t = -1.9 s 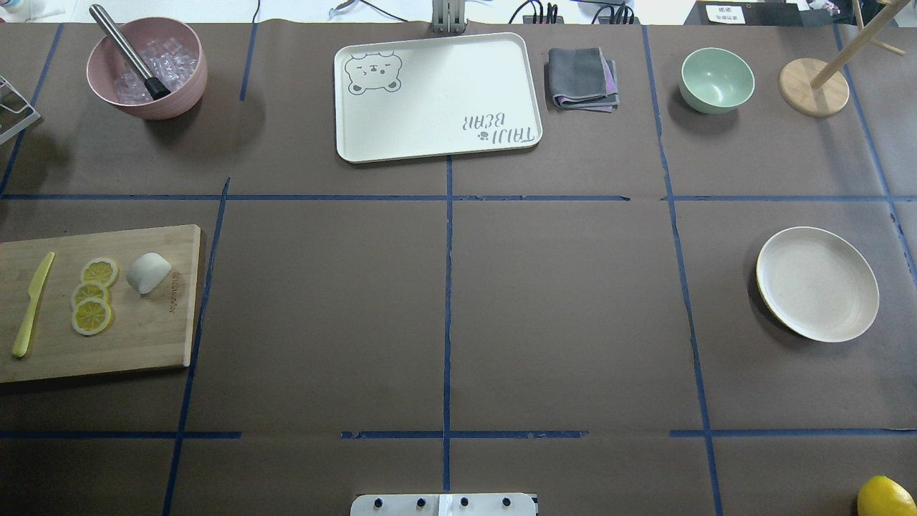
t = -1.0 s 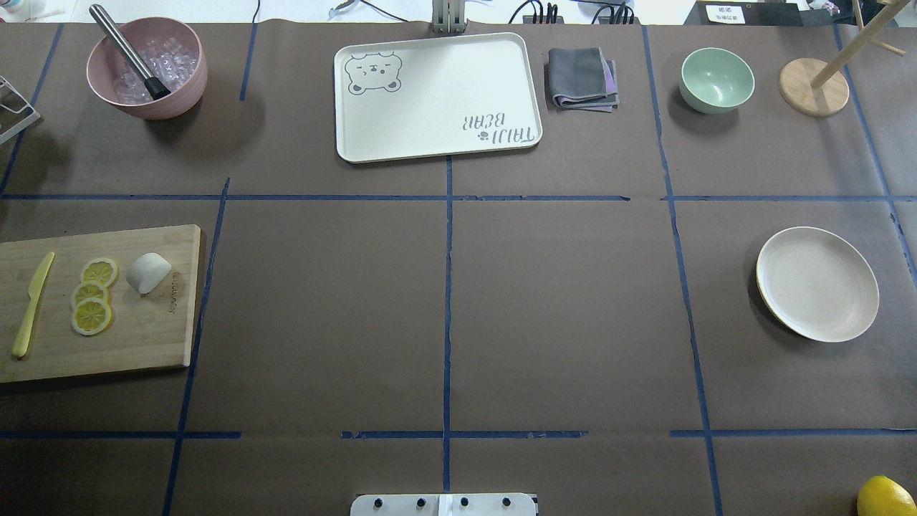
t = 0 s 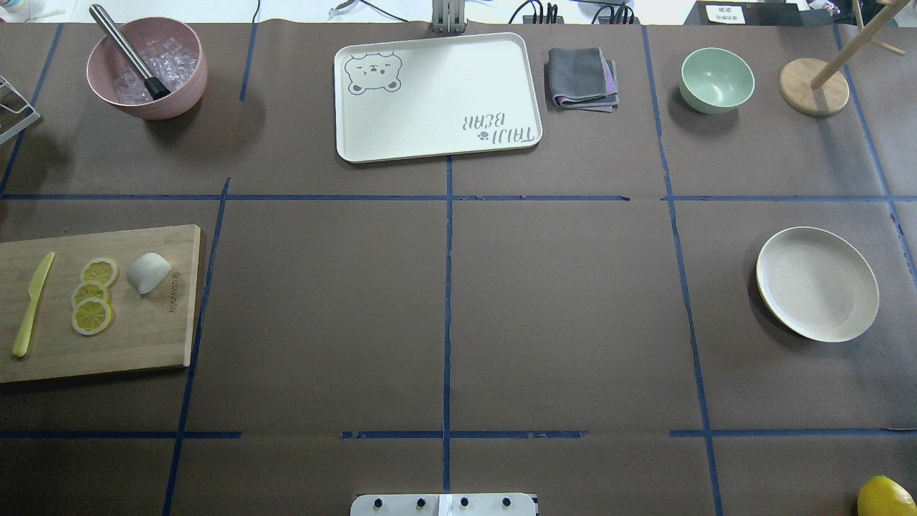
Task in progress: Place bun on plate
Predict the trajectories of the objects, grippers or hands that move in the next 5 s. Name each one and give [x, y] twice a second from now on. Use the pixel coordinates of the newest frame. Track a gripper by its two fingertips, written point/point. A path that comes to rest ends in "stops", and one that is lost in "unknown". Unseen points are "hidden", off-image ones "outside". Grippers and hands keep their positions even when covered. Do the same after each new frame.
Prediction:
round cream plate: [817, 284] [817, 284] [817, 284] [817, 284] [816, 283] [792, 270] [695, 229] [605, 223] [539, 249] [473, 275] [444, 287]
robot's right gripper: outside [878, 232]/outside [854, 255]/[900, 254] [845, 273]/[888, 272] [856, 276]/[868, 276] [851, 271]/[853, 271] [775, 225]/[777, 225] [594, 241]/[596, 242] [494, 287]/[496, 288] [496, 296]/[499, 297] [502, 296]/[504, 296]

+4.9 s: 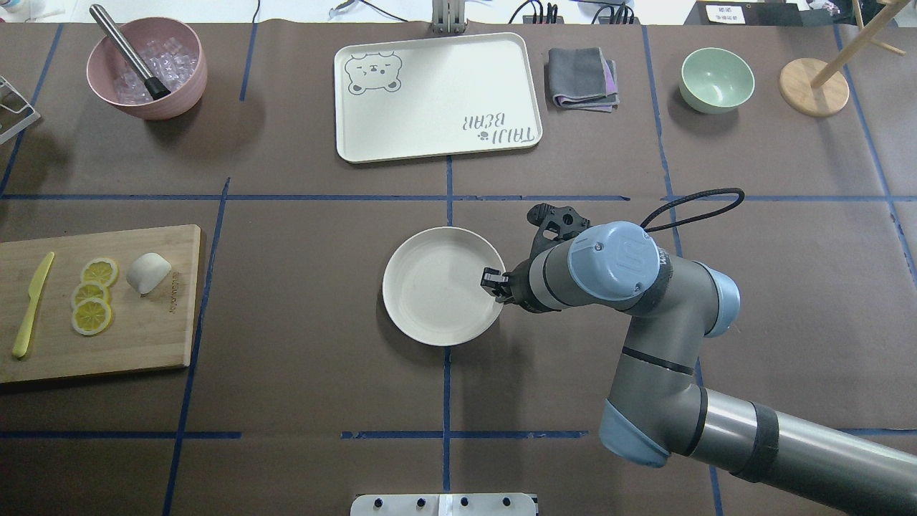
robot's left gripper: outside outside outside outside outside/[51, 253] [98, 238]/[157, 242] [119, 234]/[173, 237] [119, 253]/[171, 255] [122, 264]/[174, 267] [124, 268]/[175, 272] [116, 276]/[162, 279]
robot's right gripper: [501, 296]/[503, 296] [504, 294]/[509, 296] [498, 264]/[537, 278] [543, 222]/[598, 236] [633, 184]/[691, 183] [756, 171]/[815, 161] [824, 171]/[883, 160] [833, 169]/[893, 158] [835, 169]/[894, 158] [835, 167]/[894, 157] [841, 162]/[901, 153]

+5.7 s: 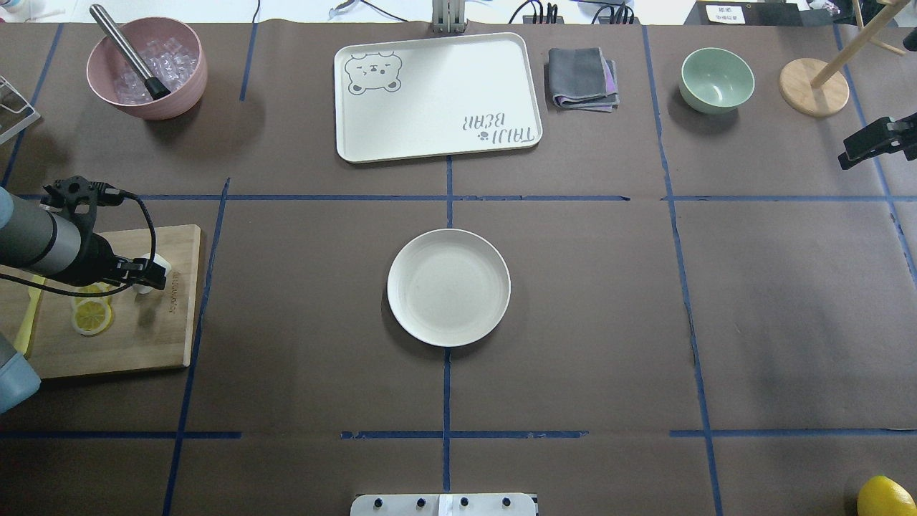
white bun: [149, 272] [149, 272] [148, 271] [148, 268] [180, 254] [244, 250] [393, 277] [444, 278] [447, 278] [439, 280] [437, 281]
robot's left gripper: [121, 279]/[162, 282] [127, 277]/[168, 280] [131, 274]/[163, 276] [143, 270]/[154, 271] [156, 263]/[161, 264] [236, 251]/[241, 251] [389, 281]/[394, 280] [451, 276]/[459, 274] [438, 279]/[450, 277] [430, 282]/[456, 277] [423, 277]/[467, 269]
robot's right gripper: [844, 163]/[904, 154] [846, 165]/[906, 156] [849, 166]/[909, 158] [851, 167]/[911, 159] [853, 167]/[913, 159] [856, 171]/[916, 164] [860, 175]/outside stops

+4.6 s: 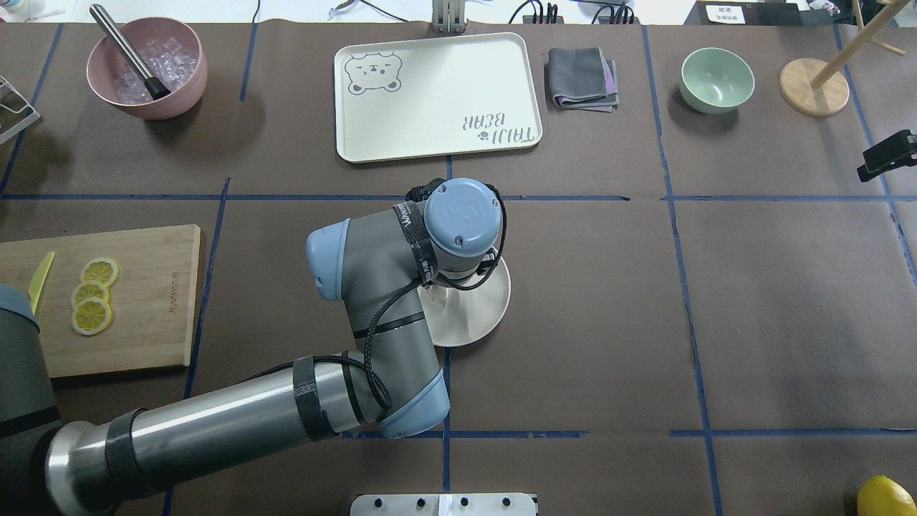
robot's left gripper: [428, 282]/[458, 276] [418, 271]/[471, 263] [320, 231]/[381, 230] [154, 186]/[218, 198] outside/[39, 169] outside outside outside stops
robot's right gripper: [864, 175]/outside [867, 176]/outside outside outside outside outside outside stops

